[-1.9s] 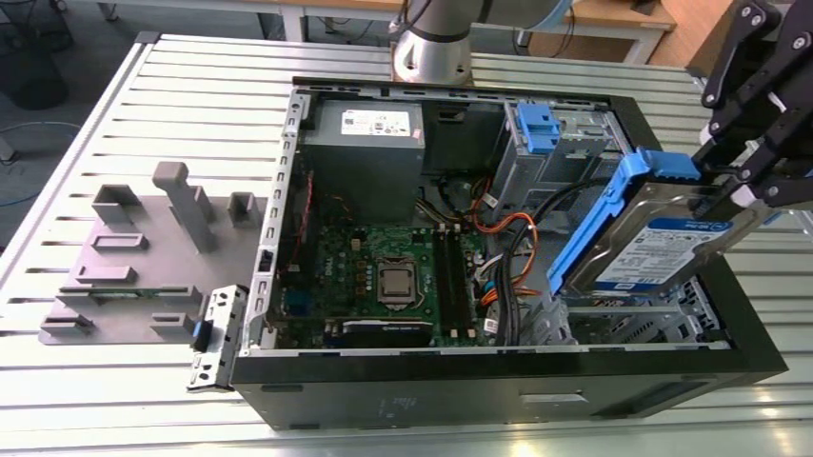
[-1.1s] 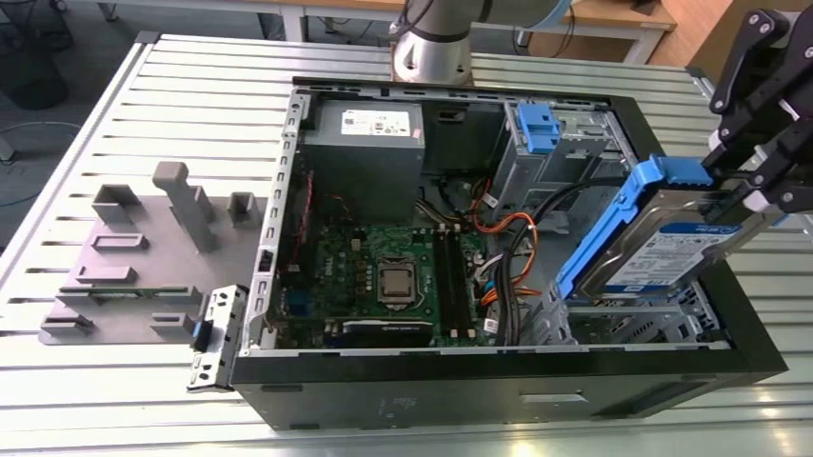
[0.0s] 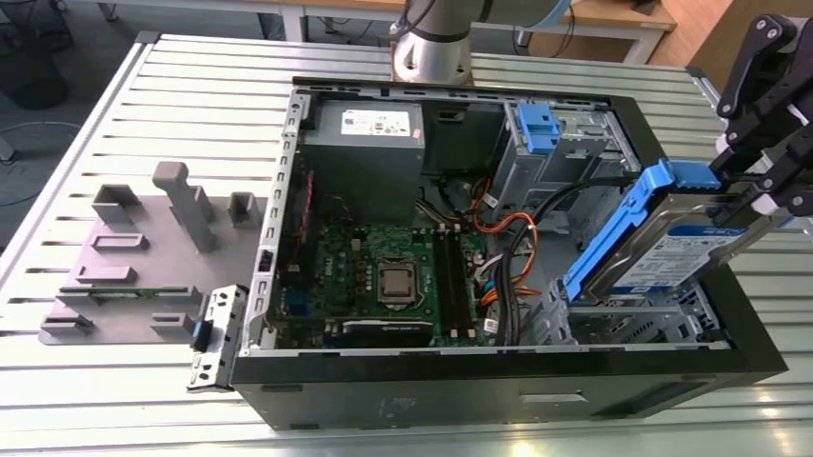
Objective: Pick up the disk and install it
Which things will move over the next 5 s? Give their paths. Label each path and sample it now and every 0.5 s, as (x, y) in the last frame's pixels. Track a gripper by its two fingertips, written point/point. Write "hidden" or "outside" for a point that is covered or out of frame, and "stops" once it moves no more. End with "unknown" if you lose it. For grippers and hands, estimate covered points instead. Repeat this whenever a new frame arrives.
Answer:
black robot gripper: (706, 196)/(718, 222) (706, 196)/(717, 223) (705, 197)/(715, 223) (703, 197)/(713, 223) (700, 196)/(710, 222) (696, 199)/(706, 226) (695, 201)/(705, 227) (695, 201)/(705, 227) (695, 201)/(706, 228) (695, 203)/(705, 229) (691, 206)/(701, 233)

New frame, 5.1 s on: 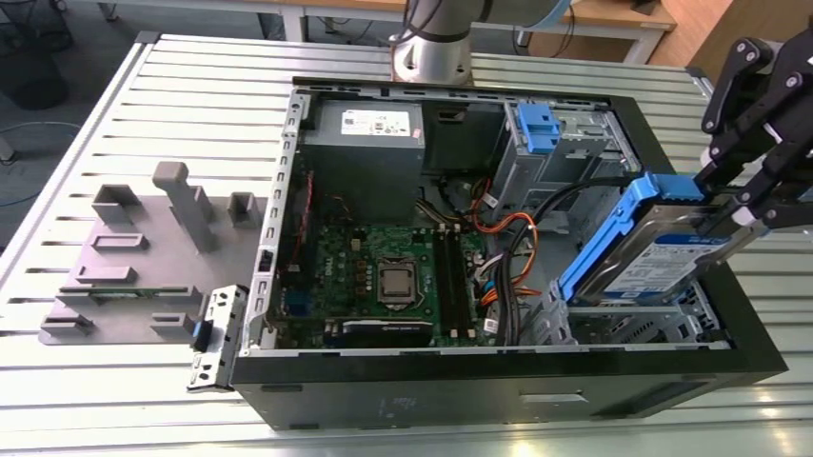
hard drive in blue caddy: (666, 250) (659, 256) (653, 263) (647, 269) (642, 274) (636, 280) (630, 286) (624, 292) (619, 297) (616, 300) (608, 308)
black robot gripper: (690, 207)/(700, 234) (682, 215)/(692, 241) (673, 223)/(683, 248) (664, 230)/(675, 255) (658, 236)/(667, 261) (651, 243)/(660, 268) (642, 251)/(651, 275) (633, 259)/(642, 282) (626, 264)/(635, 287) (624, 268)/(632, 291) (621, 264)/(632, 294)

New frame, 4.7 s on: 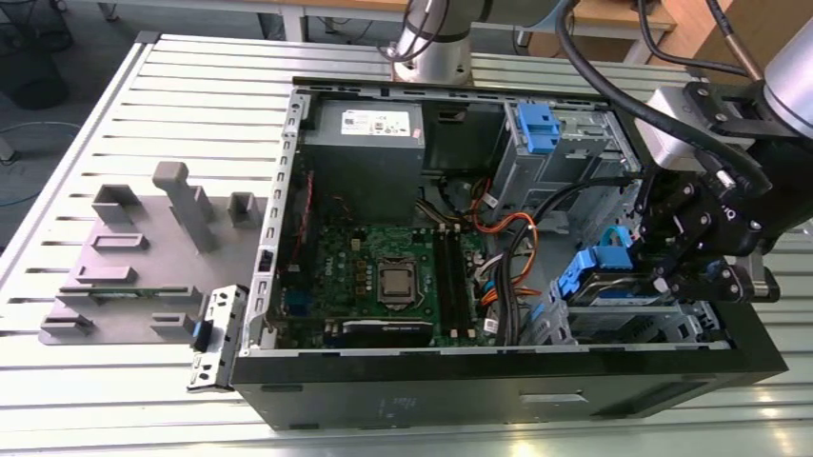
hard drive in blue caddy: (615, 301) (603, 314) (596, 321) stops
black robot gripper: (622, 269)/(631, 292) (621, 260)/(632, 295) (620, 255)/(632, 297) stops

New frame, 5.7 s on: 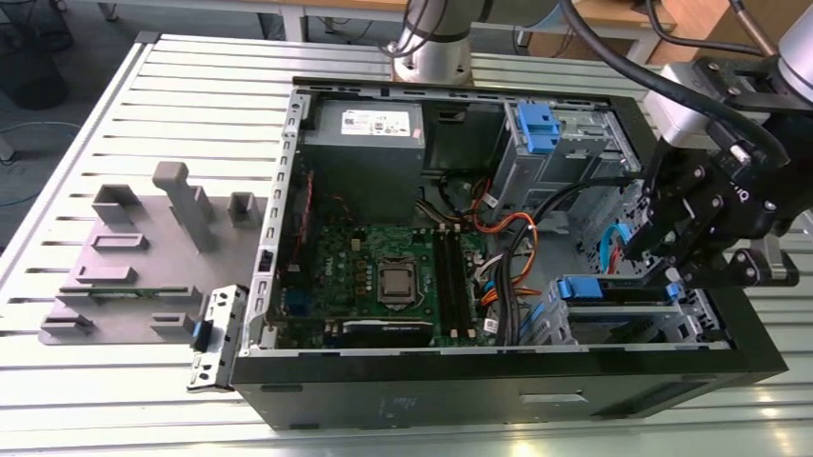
black robot gripper: (626, 249)/(640, 286) (624, 239)/(638, 276) (622, 234)/(636, 271) (620, 233)/(632, 270) (618, 234)/(631, 272) (618, 235)/(631, 273) stops

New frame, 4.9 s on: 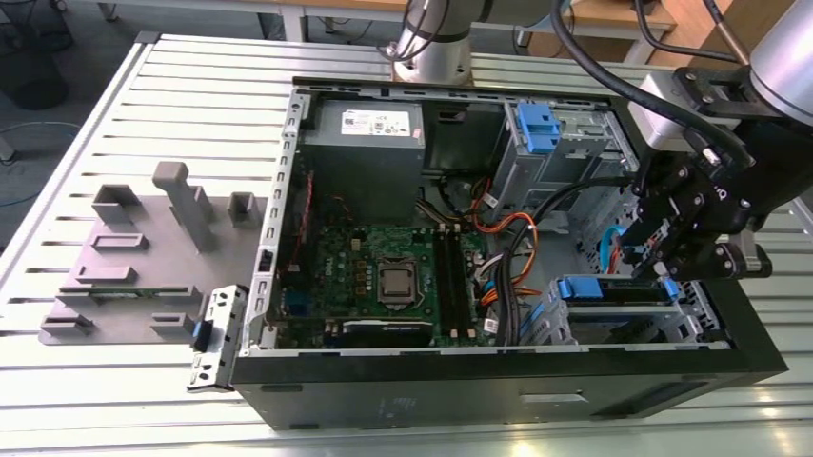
black robot gripper: (620, 241)/(633, 277) (622, 249)/(630, 272) (624, 258)/(628, 267) (624, 258)/(628, 267) (623, 260)/(627, 269) (622, 262)/(625, 272) stops

